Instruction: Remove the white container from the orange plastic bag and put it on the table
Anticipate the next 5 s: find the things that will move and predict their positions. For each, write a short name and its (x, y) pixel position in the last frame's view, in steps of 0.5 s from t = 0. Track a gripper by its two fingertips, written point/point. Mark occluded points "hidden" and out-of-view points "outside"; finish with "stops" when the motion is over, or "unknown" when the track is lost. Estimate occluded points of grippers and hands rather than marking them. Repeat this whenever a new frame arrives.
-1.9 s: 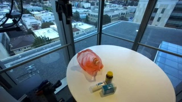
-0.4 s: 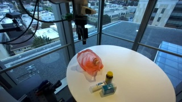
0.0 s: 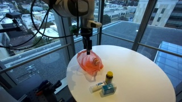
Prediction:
orange plastic bag: (90, 62) (90, 62) (90, 62) (90, 62) (91, 61) (91, 60) stops
gripper: (88, 55)/(85, 50) (89, 63)/(87, 57) (89, 63)/(87, 58) (89, 65)/(87, 59) (91, 64)/(90, 59) (93, 64)/(94, 59) (95, 64)/(96, 59) (94, 63)/(96, 58) (93, 64)/(96, 59) (93, 64)/(96, 60) (93, 65)/(96, 61)

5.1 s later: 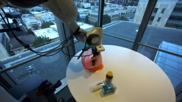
white container with orange label: (94, 61) (95, 62) (96, 62) (96, 62) (96, 62) (96, 62) (96, 62) (96, 62) (96, 62) (97, 60) (98, 56)
orange plastic bag: (92, 60) (93, 61) (94, 61) (94, 61) (94, 61) (94, 61) (94, 61) (95, 60) (95, 60) (96, 59) (98, 56)
gripper: (93, 66)/(96, 61) (95, 65)/(97, 62) (95, 62)/(95, 62) (94, 63)/(94, 63) (94, 64)/(94, 61) (95, 65)/(96, 60) (97, 65)/(99, 60) (96, 64)/(98, 60) (95, 66)/(97, 62) (97, 63)/(98, 60) (97, 59)/(98, 56)

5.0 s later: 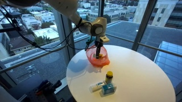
white container with orange label: (98, 56) (96, 56) (92, 56) (87, 58) (87, 62) (93, 66) (96, 70) (100, 73) stops
gripper: (97, 59)/(98, 56) (96, 58)/(96, 55) (92, 58)/(92, 55) (86, 60)/(86, 57) (87, 65)/(86, 61) (92, 70)/(93, 65) (98, 74)/(98, 70) (100, 77)/(100, 72) (100, 78)/(101, 72) (100, 75)/(100, 68) (94, 70)/(94, 63)

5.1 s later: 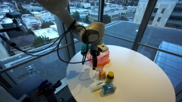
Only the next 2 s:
gripper: (94, 70)/(93, 63) (95, 67)/(94, 61) (96, 62)/(93, 56) (94, 55)/(87, 49) (91, 44)/(83, 40)

